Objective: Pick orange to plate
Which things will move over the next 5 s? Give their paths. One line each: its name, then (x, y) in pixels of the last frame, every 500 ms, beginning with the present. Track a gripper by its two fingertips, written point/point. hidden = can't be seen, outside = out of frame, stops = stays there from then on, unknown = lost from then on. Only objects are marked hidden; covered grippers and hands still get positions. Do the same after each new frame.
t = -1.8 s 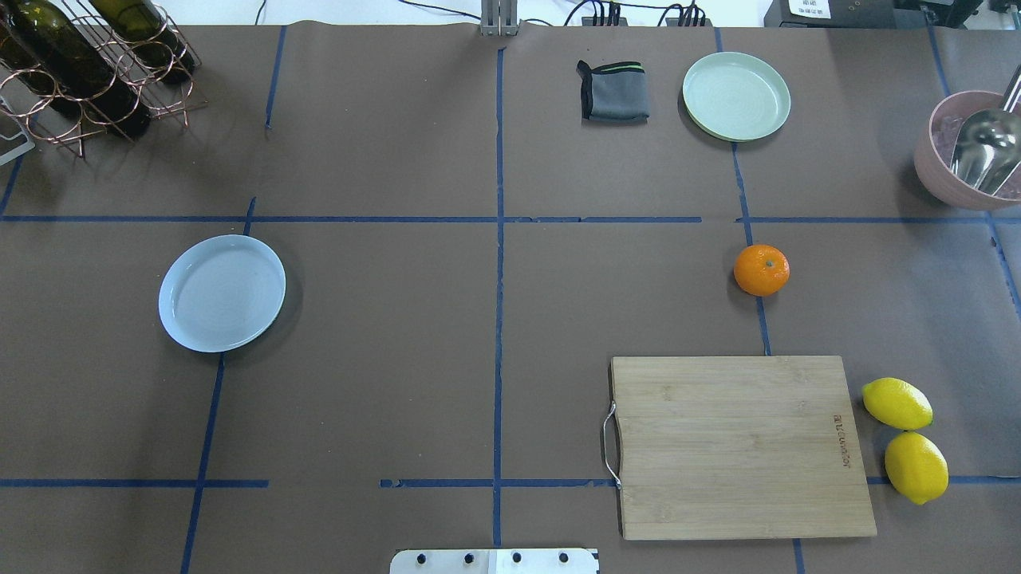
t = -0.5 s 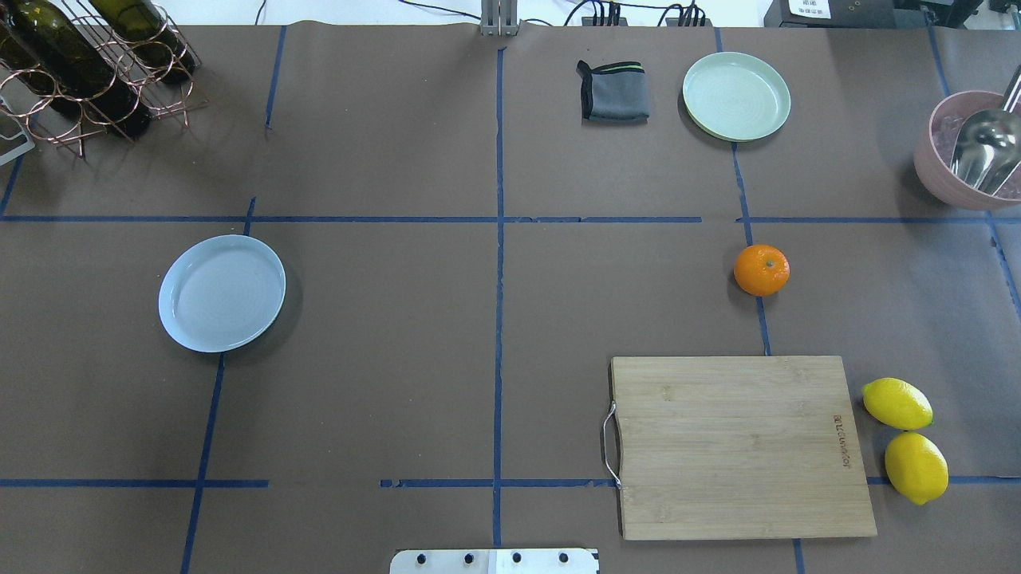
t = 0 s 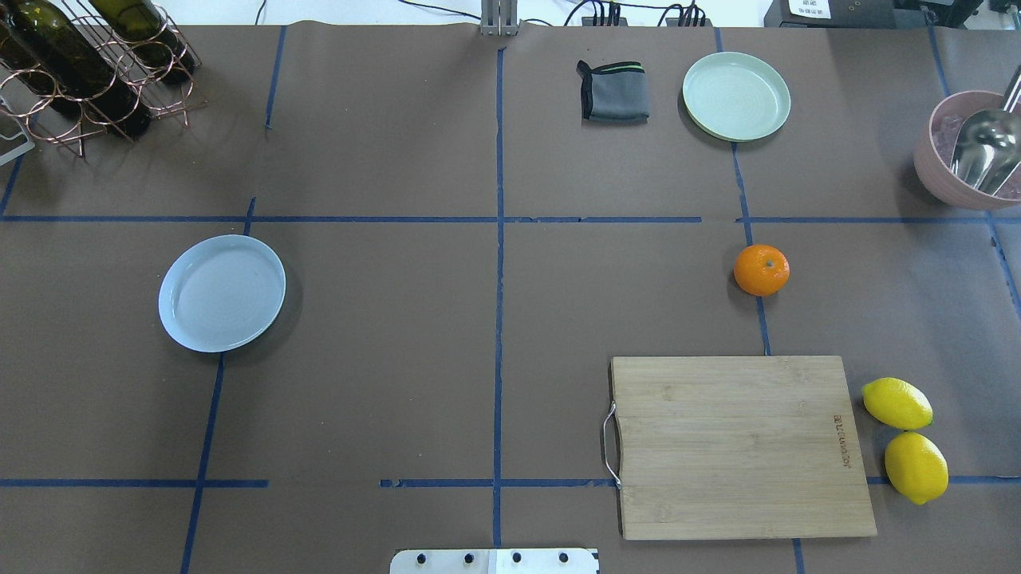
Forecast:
light blue plate: (222, 293) (222, 293) (222, 293) (222, 293) (222, 293) (223, 290) (238, 285) (302, 252) (373, 241) (438, 255) (496, 268)
robot's left gripper: outside outside (71, 250)/(113, 256) (128, 289)/(165, 288) (156, 294)/(183, 292) (163, 293)/(183, 291) (178, 289)/(179, 289) (241, 254)/(242, 253) (373, 241)/(374, 240) (432, 270)/(433, 270) (434, 271)/(447, 269)

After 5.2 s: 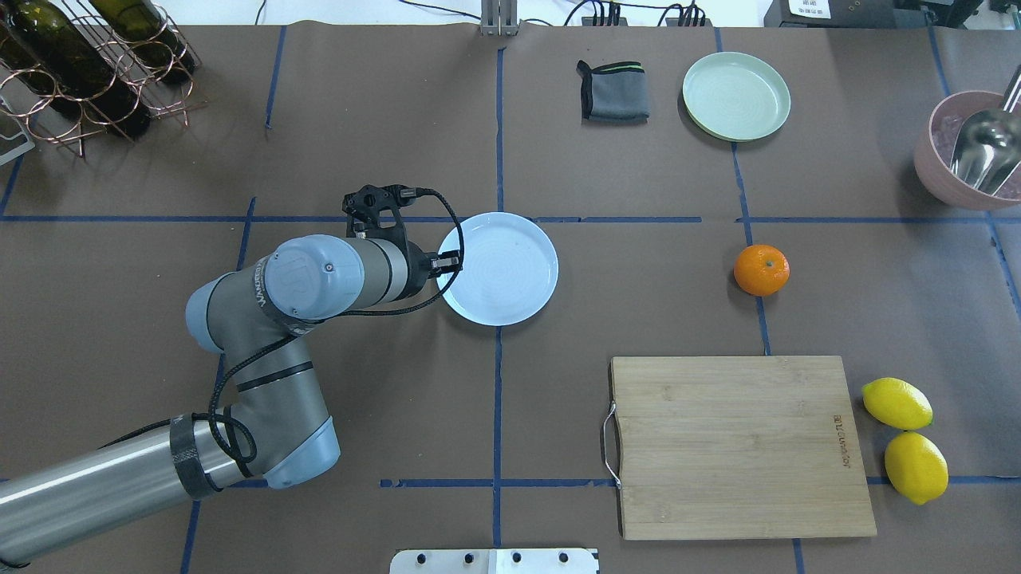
orange: (761, 269) (761, 269) (761, 269) (761, 269) (761, 269) (761, 269) (761, 269) (761, 268) (746, 266) (602, 253) hidden
robot's left gripper: (418, 262)/(454, 260) (301, 195)/(362, 205) (91, 169)/(157, 173) outside outside stops
robot's right gripper: outside outside (975, 174)/outside (868, 162)/(923, 148) (793, 180)/(851, 167) (745, 241)/(802, 227) (737, 264)/(790, 251) (731, 276)/(784, 262) (705, 265)/(750, 254) (566, 241)/(616, 238) (470, 255)/(519, 257)

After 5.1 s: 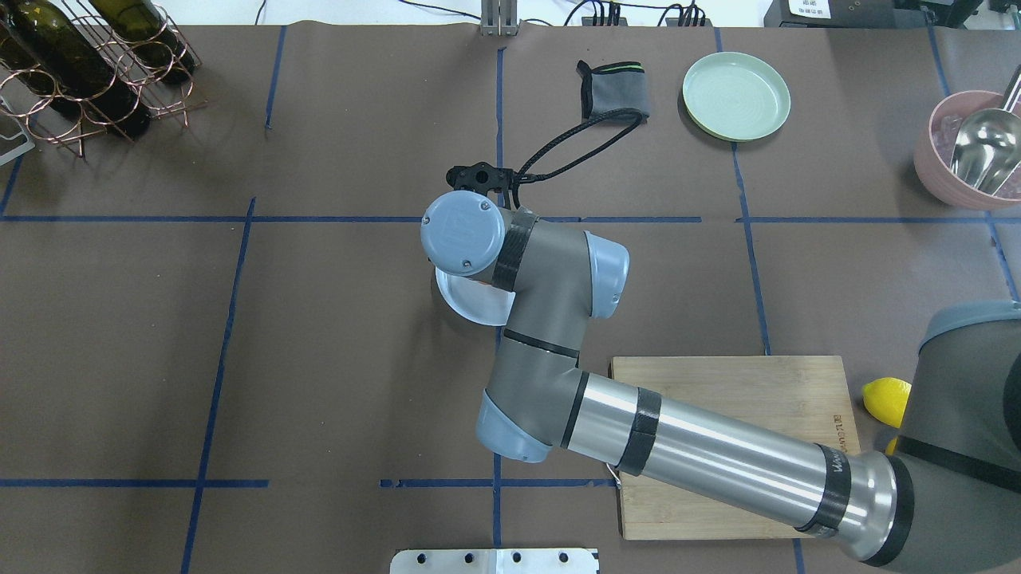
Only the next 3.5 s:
robot's right gripper: (466, 258)/(514, 261) (467, 264)/(517, 266) (480, 223)/(538, 224) (616, 165)/(675, 154) (842, 148)/(898, 127) outside outside outside

